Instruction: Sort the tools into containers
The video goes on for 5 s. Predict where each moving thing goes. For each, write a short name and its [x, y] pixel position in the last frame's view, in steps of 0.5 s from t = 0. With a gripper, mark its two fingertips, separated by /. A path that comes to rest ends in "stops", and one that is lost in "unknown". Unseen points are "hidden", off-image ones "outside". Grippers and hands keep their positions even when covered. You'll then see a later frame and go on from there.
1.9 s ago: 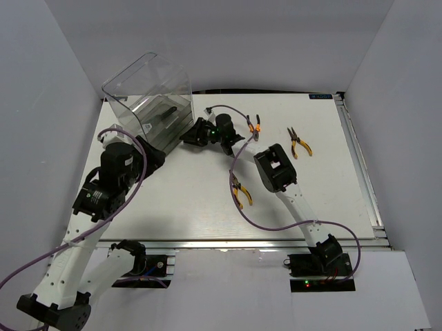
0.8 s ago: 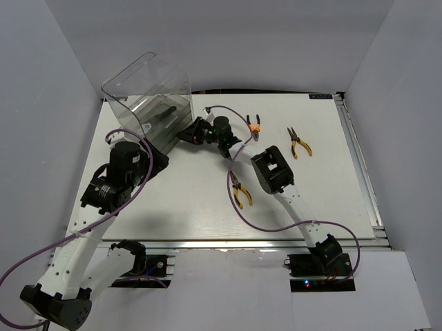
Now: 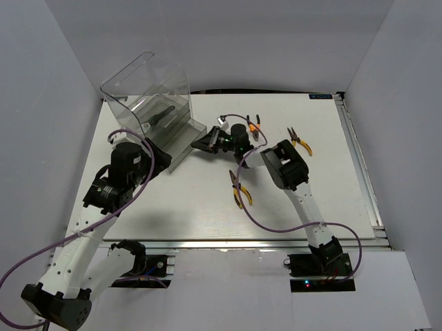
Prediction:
clear plastic drawer: [178, 142] [185, 147] stops
yellow long-nose pliers: [240, 190] [240, 190] [240, 190] [240, 190] [241, 190] [235, 189] [205, 158] [186, 140] [183, 146] stops
robot's left gripper: [154, 167]/[170, 156] [161, 164]/[179, 154] [186, 166]/[200, 158] [229, 196]/[240, 194] [235, 198]/[240, 198] [227, 194]/[229, 194] [184, 146]/[186, 146] [178, 141]/[181, 143] [176, 134]/[185, 138] [186, 139]/[188, 140] [183, 144]/[187, 144]
robot's right gripper: [192, 145]/[192, 145] [201, 149]/[203, 151] [220, 143]/[227, 143] [277, 136]/[290, 125] [283, 147]/[295, 135] [282, 147]/[294, 135] [282, 147]/[294, 134] [283, 150]/[294, 138] [288, 147]/[302, 136] [300, 145]/[311, 136] [298, 146]/[306, 139]

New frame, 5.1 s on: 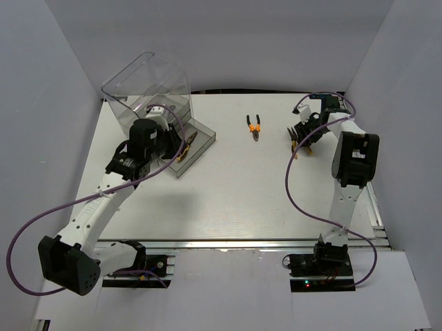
yellow open-jaw pliers: [298, 143] [280, 140] [245, 139] [185, 142] [180, 149] stops
orange and black pliers: [254, 128] [254, 128] [254, 128] [254, 128] [254, 128] [254, 128] [254, 128] [255, 128] [255, 131] [250, 135] [204, 139]
robot's left gripper: [182, 144]/[186, 144] [181, 148]/[186, 147] [164, 141]/[175, 139] [152, 149]/[162, 145] [151, 149]/[162, 145] [155, 147]/[167, 143] [162, 146]/[174, 142] [166, 147]/[177, 143] [165, 146]/[176, 142] [163, 145]/[174, 141] [150, 142]/[162, 138]
robot's right gripper: [299, 145]/[305, 140] [299, 146]/[300, 145] [236, 141]/[237, 140] [190, 140]/[192, 140] [179, 140]/[187, 139] [215, 120]/[228, 113] [253, 122]/[266, 118] [261, 123]/[264, 122] [258, 126]/[263, 126] [251, 131]/[252, 130] [196, 133]/[196, 132]

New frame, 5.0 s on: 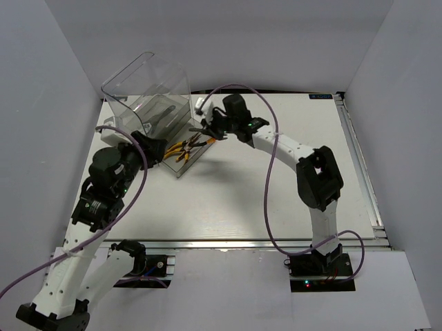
orange and black pliers: [207, 138] hidden hidden [189, 150] [189, 150] [189, 150] [188, 150] [185, 148] stops
robot's left gripper: [153, 143]/[165, 139] [140, 146]/[152, 142] [141, 148]/[153, 144] [158, 147]/[171, 144] [199, 156]/[199, 156] [210, 165]/[210, 165] [202, 162]/[202, 162] [195, 152]/[203, 154] [194, 147]/[195, 147] [194, 141]/[198, 143] [200, 154]/[200, 154]
robot's right gripper: [203, 131]/[203, 130] [174, 147]/[174, 145] [176, 146]/[175, 144] [190, 146]/[188, 132] [239, 142]/[239, 141] [244, 146]/[245, 145] stops

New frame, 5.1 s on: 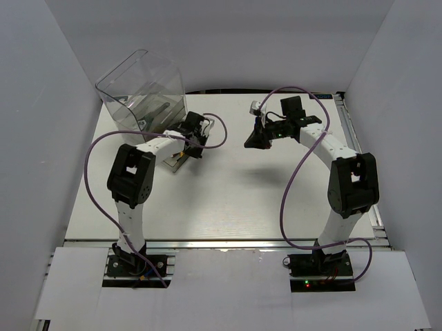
clear plastic drawer cabinet: [144, 100] [142, 99] [142, 99] [140, 98] [138, 98] [137, 97] stops
clear plastic drawer: [180, 143] [176, 140] [176, 140] [171, 138] [166, 135] [159, 132] [154, 128] [152, 126] stops
yellow long-nose pliers: [178, 143] [175, 141] [175, 141] hidden hidden hidden hidden hidden hidden hidden [152, 127]
orange and black pliers: [183, 146] [180, 143] [180, 143] hidden hidden hidden hidden hidden hidden hidden [156, 130]
robot's left gripper: [197, 156]/[197, 156] [190, 150]/[199, 153] [199, 146]/[199, 146] [188, 141]/[202, 144] [181, 139]/[197, 142] [175, 138]/[191, 141] [167, 136]/[183, 140] [166, 131]/[182, 137] [167, 128]/[184, 135] [179, 125]/[198, 128] [174, 143]/[192, 145]
robot's right gripper: [244, 145]/[244, 145] [244, 145]/[244, 145] [244, 145]/[244, 145] [248, 144]/[248, 143] [248, 144]/[248, 143] [248, 146]/[248, 145] [248, 146]/[248, 145] [248, 146]/[248, 145] [248, 145]/[249, 145] [258, 146]/[264, 133] [271, 135]/[285, 120]

